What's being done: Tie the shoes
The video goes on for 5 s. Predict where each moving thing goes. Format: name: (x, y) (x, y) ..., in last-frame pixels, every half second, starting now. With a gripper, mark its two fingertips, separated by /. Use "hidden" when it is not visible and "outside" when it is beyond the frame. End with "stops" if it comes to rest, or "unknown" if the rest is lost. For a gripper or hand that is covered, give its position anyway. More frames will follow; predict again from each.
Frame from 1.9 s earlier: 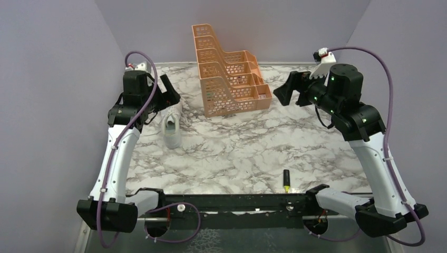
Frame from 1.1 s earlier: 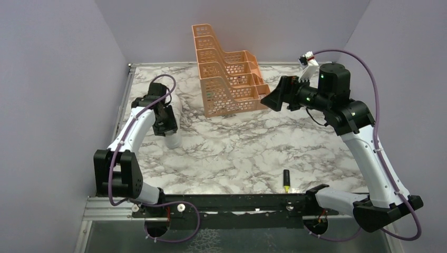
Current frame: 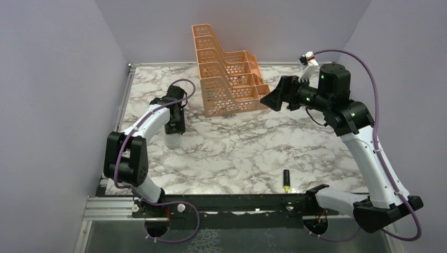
white sneaker: (172, 121) (200, 143) (219, 165) stops
robot's left gripper: (174, 134)/(180, 134) (205, 154)/(209, 154) (231, 183)/(244, 186) (208, 156)/(229, 154) (193, 160)/(204, 152) (196, 165)/(202, 158) (205, 170)/(208, 165) (205, 166)/(207, 161) (206, 165)/(208, 160) (206, 166)/(206, 166) (207, 162)/(207, 162)
robot's right gripper: (262, 99)/(278, 97) (256, 112)/(271, 113) (254, 133)/(267, 137) (251, 143)/(263, 149) (237, 156)/(247, 164) (232, 159)/(240, 167) (230, 162)/(233, 165) (231, 163)/(232, 164) (232, 163)/(232, 163) (234, 150)/(234, 150) (223, 131)/(223, 131)

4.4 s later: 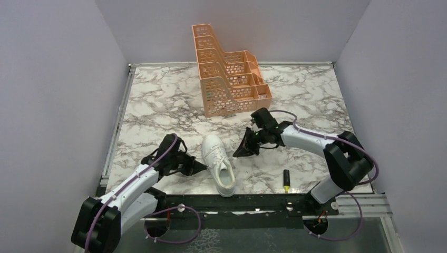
white sneaker: (219, 165) (219, 165) (223, 147) (226, 147) (225, 147) (226, 150) (227, 158) (238, 147) (237, 155) stops
robot's left gripper: (206, 167)/(206, 166) (207, 162)/(207, 162) (207, 160)/(207, 160) (208, 151)/(208, 151) (210, 138)/(210, 138) (209, 120)/(209, 120) (203, 134)/(211, 131) (205, 139)/(213, 133) (207, 134)/(218, 126) (199, 137)/(206, 131) (204, 142)/(206, 139)
robot's right gripper: (234, 156)/(234, 156) (228, 133)/(228, 133) (203, 137)/(203, 137) (204, 135)/(211, 133) (238, 133)/(249, 130) (240, 142)/(245, 140) (247, 162)/(247, 162) (255, 153)/(256, 153) (244, 166)/(254, 161) (242, 153)/(254, 147) (247, 147)/(260, 142)

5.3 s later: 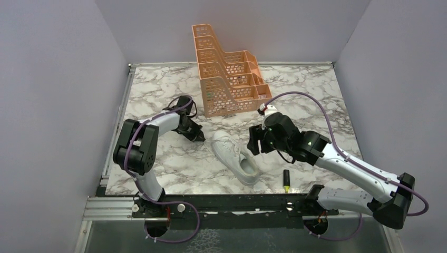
robot's left gripper: (203, 139)/(203, 139) (201, 110)/(201, 110) (239, 113)/(239, 113) (246, 127)/(246, 127) (246, 131)/(246, 131) (244, 139)/(244, 139) (241, 142)/(241, 142) (242, 149)/(242, 149) (244, 150)/(244, 150) stops
robot's right gripper: (248, 145)/(262, 140) (251, 137)/(263, 134) (243, 141)/(248, 142) (241, 146)/(244, 147) (240, 146)/(240, 146) (241, 143)/(241, 143) (242, 140)/(242, 140) (241, 138)/(241, 138) (244, 135)/(250, 136) (247, 139)/(250, 141) (244, 141)/(247, 144)

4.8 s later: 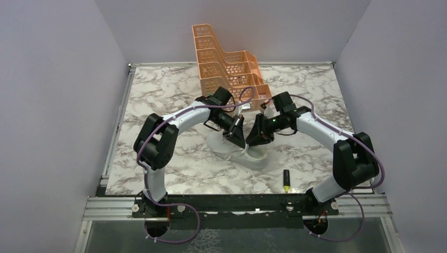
robot's left gripper: (246, 147)/(246, 147) (246, 147)/(246, 147) (239, 144)/(244, 144) (223, 143)/(232, 142) (228, 156)/(236, 159) (228, 161)/(235, 164) (226, 162)/(226, 162) (222, 171)/(222, 171) (215, 181)/(215, 181) (211, 184)/(213, 184) (205, 150)/(214, 147)
robot's right gripper: (245, 142)/(249, 145) (243, 141)/(246, 144) (247, 139)/(247, 139) (250, 127)/(250, 127) (248, 124)/(248, 124) (246, 122)/(246, 122) (249, 106)/(249, 106) (268, 91)/(268, 91) (270, 97)/(270, 97) (271, 100)/(273, 102) (266, 117)/(274, 121)

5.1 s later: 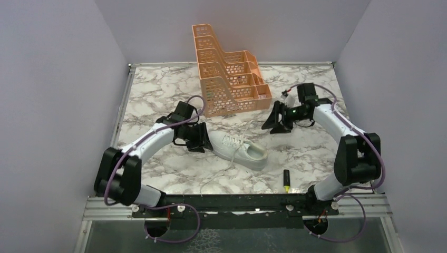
white sneaker: (237, 151) (237, 153) (233, 157) (234, 157) (234, 157) (235, 157) (238, 155) (238, 155) (237, 156) (234, 160) (233, 159)
robot's left gripper: (205, 151)/(213, 149) (211, 149)/(216, 148) (208, 144)/(219, 142) (206, 152)/(219, 153) (215, 166)/(220, 167) (221, 168)/(226, 170) (224, 167)/(228, 168) (222, 163)/(222, 163) (220, 156)/(220, 156) stops
robot's right gripper: (263, 127)/(270, 132) (258, 152)/(264, 158) (240, 163)/(247, 168) (253, 123)/(262, 121) (257, 113)/(266, 104) (256, 112)/(264, 104) (254, 116)/(263, 108) (265, 135)/(272, 135) (254, 163)/(257, 163) (244, 157)/(249, 157) (254, 129)/(261, 132)

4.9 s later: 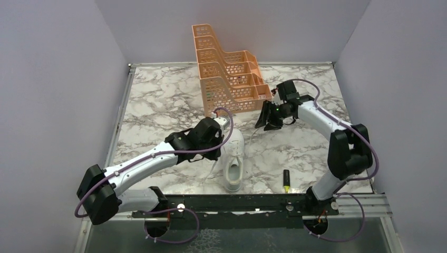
robot's left gripper: (220, 154)/(220, 154) (219, 155)/(219, 155) (217, 157)/(217, 157) (217, 156)/(217, 156) (218, 156)/(218, 156) (219, 155)/(219, 155) (220, 150)/(220, 150) (225, 148)/(225, 148) (224, 149)/(224, 149) (218, 148)/(218, 148) (201, 149)/(201, 149)
robot's right gripper: (256, 127)/(263, 130) (249, 148)/(255, 152) (250, 136)/(259, 127) (255, 157)/(256, 140) (247, 160)/(246, 144) (245, 154)/(245, 151) (249, 141)/(249, 141) (253, 144)/(254, 144) (264, 159)/(264, 159) (266, 157)/(266, 157) (269, 160)/(269, 160)

